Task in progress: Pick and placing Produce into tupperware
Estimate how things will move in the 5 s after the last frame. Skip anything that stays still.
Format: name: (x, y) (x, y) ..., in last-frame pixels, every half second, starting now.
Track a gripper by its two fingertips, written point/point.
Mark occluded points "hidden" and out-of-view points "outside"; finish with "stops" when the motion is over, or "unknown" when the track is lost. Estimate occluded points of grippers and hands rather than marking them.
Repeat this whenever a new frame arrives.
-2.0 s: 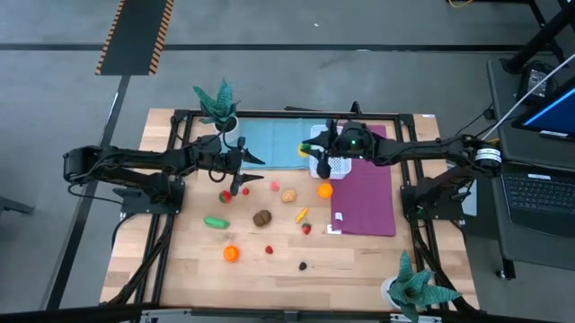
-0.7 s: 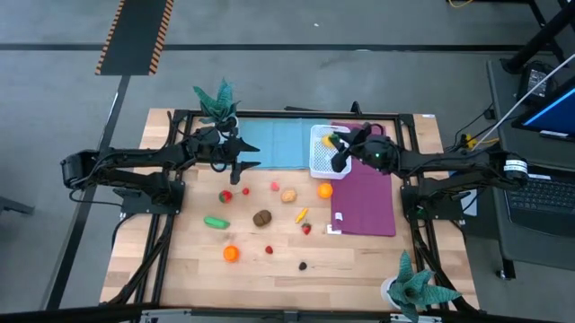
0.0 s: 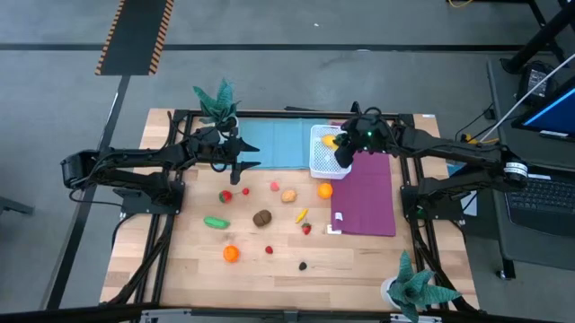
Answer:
robot's left gripper: (260, 151)/(261, 163) (259, 153)/(260, 164) (259, 154)/(259, 165) (259, 154)/(259, 165) (259, 154)/(259, 165) (259, 155)/(260, 166) (261, 162)/(261, 173) (258, 179)/(256, 190) (253, 182)/(252, 194) (252, 187)/(251, 200) (251, 187)/(251, 199)
robot's right gripper: (334, 141)/(338, 137) (331, 139)/(334, 135) (331, 140)/(334, 137) (331, 143)/(336, 138) (330, 143)/(337, 136) (339, 150)/(344, 142) (338, 153)/(342, 144) (331, 163)/(333, 153) (328, 181)/(328, 170) (328, 198)/(328, 187) (327, 199)/(328, 188)

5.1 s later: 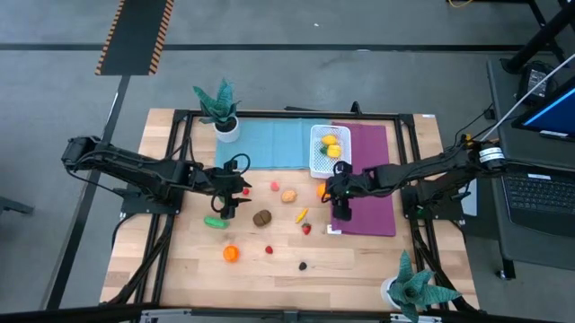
toy orange: (324, 190) (323, 190) (319, 190) (310, 188) (305, 179) (302, 174) stops
robot's right gripper: (326, 199)/(327, 188) (325, 203)/(326, 187) (322, 202)/(323, 187) (316, 201)/(317, 185) (306, 197)/(309, 182) (302, 205)/(303, 189) (299, 190)/(298, 173) (299, 187)/(297, 171) stops

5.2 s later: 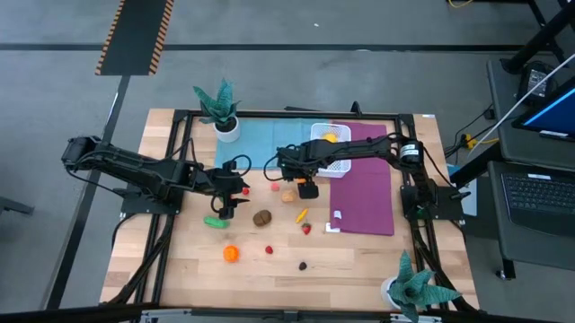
toy orange: (301, 176) (303, 177) (305, 178) (307, 180) hidden hidden hidden hidden hidden (311, 161) (324, 166)
robot's left gripper: (249, 188)/(249, 200) (249, 188)/(249, 200) (249, 188)/(249, 200) (249, 188)/(249, 200) (250, 188)/(249, 200) (250, 188)/(249, 200) (250, 188)/(249, 200) (250, 188)/(249, 200) (250, 188)/(249, 200) (259, 183)/(258, 196) (261, 177)/(259, 190)
robot's right gripper: (303, 185)/(301, 170) (305, 186)/(302, 171) (308, 186)/(302, 172) (312, 188)/(305, 175) (309, 184)/(302, 171) (310, 183)/(305, 173) (308, 183)/(304, 173) (299, 182)/(296, 171) (299, 171)/(298, 159) (307, 166)/(309, 154) (317, 176)/(317, 164)

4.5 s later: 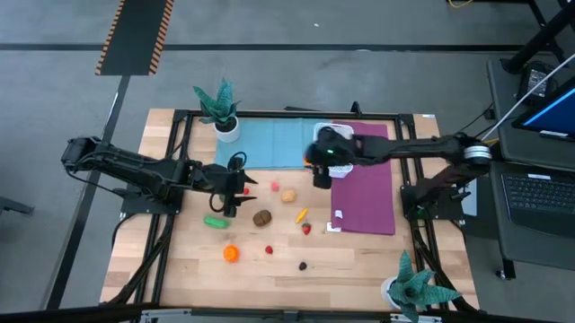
toy orange: (310, 161) (323, 167) (329, 155) (333, 145) (337, 136) (335, 128) (333, 132) (330, 136) (326, 140) (324, 142) (323, 143)
robot's left gripper: (258, 184)/(257, 197) (261, 177)/(260, 190) (256, 161)/(257, 173) stops
robot's right gripper: (306, 166)/(308, 154) (317, 175)/(317, 163) (319, 165)/(322, 154) (324, 152)/(330, 144) (329, 138)/(336, 131) (327, 132)/(334, 125) (329, 136)/(335, 128) (327, 145)/(332, 136) (322, 147)/(325, 138) (321, 148)/(325, 136) (320, 142)/(325, 130)

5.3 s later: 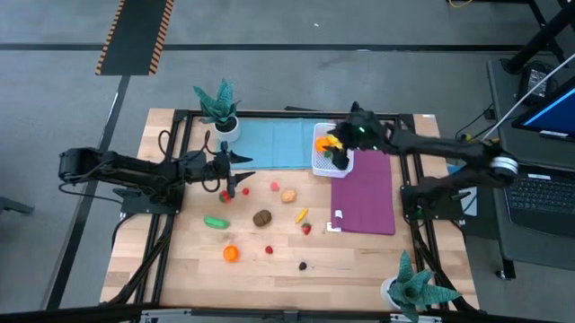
robot's left gripper: (254, 161)/(256, 172) (253, 180)/(251, 193) (236, 176)/(238, 188) (221, 184)/(223, 195) (220, 185)/(223, 196) (219, 184)/(224, 197) (218, 186)/(224, 198) (220, 193)/(225, 205) (224, 191)/(229, 203) (226, 191)/(230, 203) (228, 190)/(232, 202)
robot's right gripper: (323, 148)/(327, 135) (324, 174)/(326, 159) stops

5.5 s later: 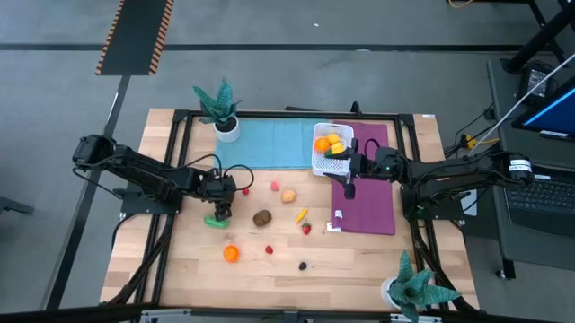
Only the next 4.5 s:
large red toy strawberry: hidden hidden hidden (233, 186) (234, 184) (235, 182) (235, 183) (243, 184) (264, 178) (289, 167)
robot's left gripper: (228, 191)/(231, 202) (228, 193)/(231, 201) (232, 191)/(234, 199) (235, 179)/(236, 188) (240, 178)/(240, 188) (240, 179)/(240, 189) (240, 179)/(240, 189) (248, 180)/(248, 190) (270, 174)/(270, 183) (294, 163)/(295, 173)
robot's right gripper: (323, 173)/(325, 158) (323, 173)/(325, 158) (323, 173)/(325, 158) (323, 173)/(326, 158) (324, 174)/(326, 159) (324, 174)/(326, 159) (324, 174)/(326, 159) (323, 174)/(326, 158) (324, 173)/(326, 158) (334, 164)/(339, 150)

